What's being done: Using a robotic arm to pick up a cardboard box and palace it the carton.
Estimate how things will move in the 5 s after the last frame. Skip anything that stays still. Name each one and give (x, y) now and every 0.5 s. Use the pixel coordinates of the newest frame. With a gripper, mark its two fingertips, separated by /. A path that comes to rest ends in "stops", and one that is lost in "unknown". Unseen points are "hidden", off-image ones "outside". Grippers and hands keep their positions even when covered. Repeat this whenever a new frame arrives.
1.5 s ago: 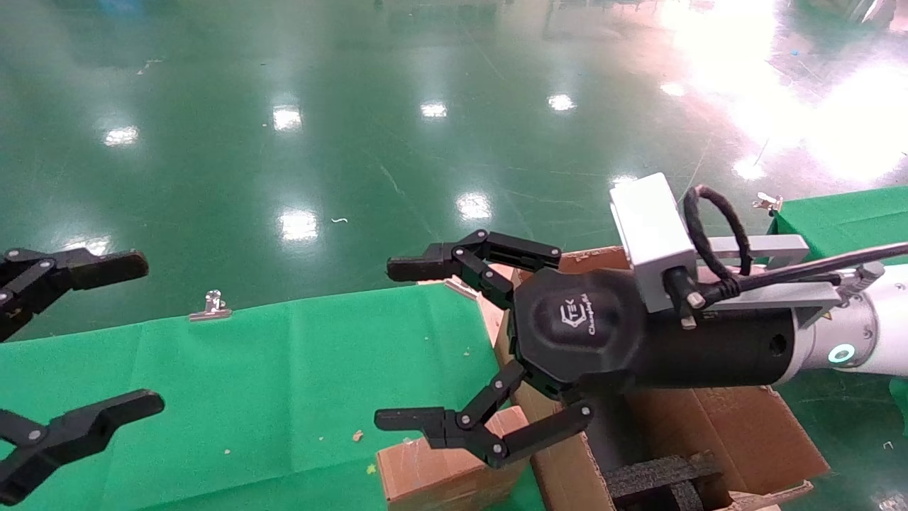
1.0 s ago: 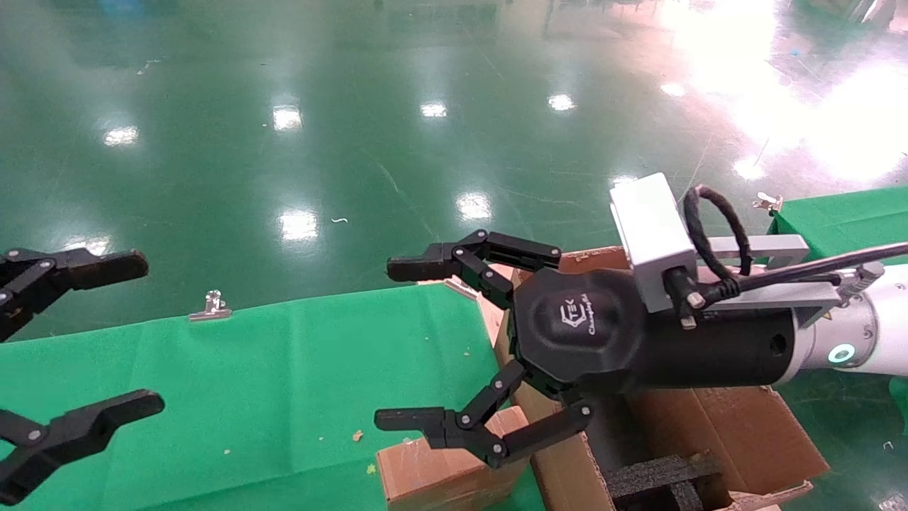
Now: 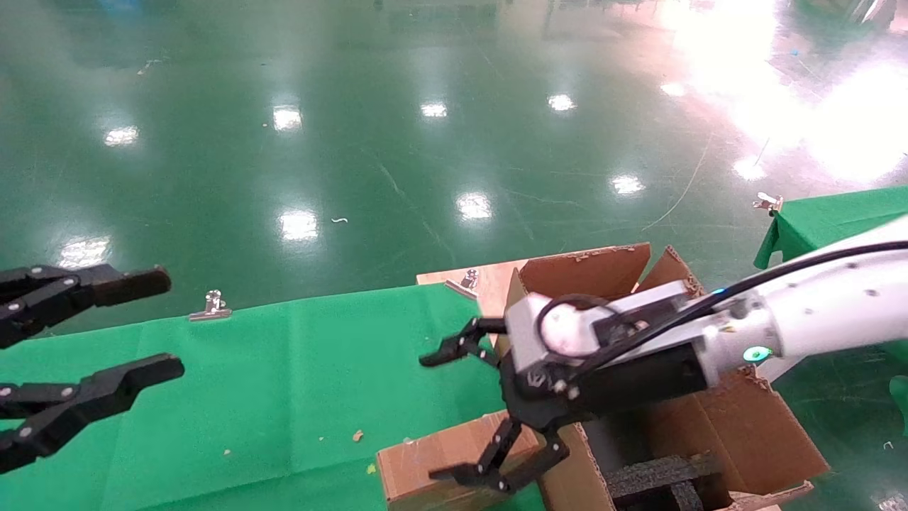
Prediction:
small brown cardboard box: (454, 470) (454, 470) (454, 470) (454, 470) (454, 470) (454, 465) (438, 371) (478, 279) (620, 266) (691, 317) (711, 351)
robot's left gripper: (92, 378)/(77, 284) (104, 348)/(96, 303) (105, 330)/(103, 318) (105, 331)/(102, 316) (102, 355)/(92, 298) (88, 385)/(71, 280) (78, 398)/(60, 274) stops
robot's right gripper: (431, 455)/(423, 364) (449, 479)/(429, 401) (471, 482)/(439, 415) (477, 477)/(443, 414) (471, 474)/(443, 421) (462, 463)/(445, 433) (452, 377)/(445, 360) (495, 260)/(490, 244) (639, 244)/(636, 230) (705, 301)/(706, 290) (721, 326)/(727, 320)

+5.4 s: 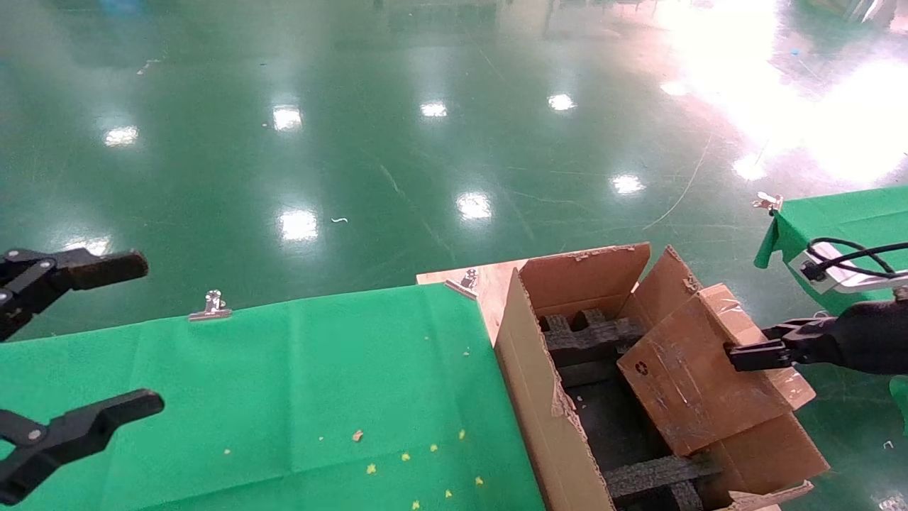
small brown cardboard box: (715, 369) (714, 366) (712, 363) (697, 370) (684, 383) (676, 393) (674, 403) (672, 405) (647, 412) stops
robot's right gripper: (728, 337)/(735, 333) (726, 336)/(734, 332) (723, 332)/(731, 329) (701, 338)/(710, 335) (682, 354)/(690, 351) (671, 373)/(679, 370) (667, 390)/(675, 387) (665, 391)/(677, 386) (656, 377)/(683, 365) (603, 307)/(638, 286) (534, 318)/(564, 277)

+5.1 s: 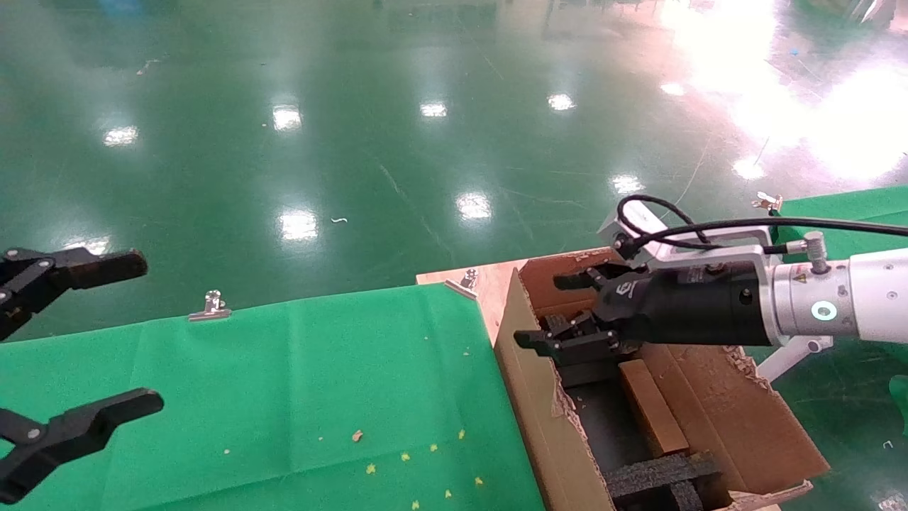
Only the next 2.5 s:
robot's right gripper: (529, 323)/(558, 280) (501, 328)/(528, 280) (454, 340)/(476, 280) (414, 357)/(430, 280) (393, 380)/(402, 278) (400, 396)/(403, 275)

